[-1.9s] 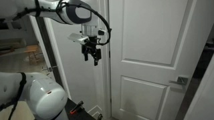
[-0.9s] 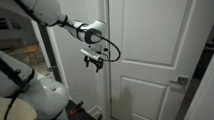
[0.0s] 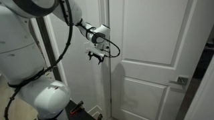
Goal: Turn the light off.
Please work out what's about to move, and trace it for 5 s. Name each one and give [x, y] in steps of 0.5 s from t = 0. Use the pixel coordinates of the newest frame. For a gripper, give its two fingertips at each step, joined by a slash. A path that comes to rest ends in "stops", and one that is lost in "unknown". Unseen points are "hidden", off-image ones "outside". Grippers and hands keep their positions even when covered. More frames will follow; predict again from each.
gripper: [98, 64]/[90, 60] [95, 58]/[87, 55] [93, 53]/[85, 54] [91, 49]/[87, 50] [88, 46]/[88, 46] [89, 47]/[88, 47] [88, 49]/[88, 49] [89, 53]/[89, 53] [89, 51]/[89, 51] stops

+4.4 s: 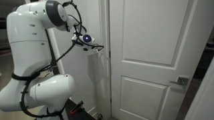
gripper: [89, 50]/[89, 50] [89, 50]/[89, 50] [90, 51]/[89, 51] [90, 50]/[90, 50] [91, 50]/[91, 50] [90, 49]/[90, 49] [87, 47]/[87, 47] [86, 48]/[86, 48] [87, 50]/[87, 50] [88, 52]/[88, 52] [89, 59]/[89, 59]

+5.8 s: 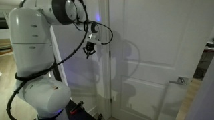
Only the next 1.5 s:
gripper: [87, 59]/[87, 58] [86, 53]/[86, 53] [83, 48]/[82, 48] [85, 45]/[76, 42]

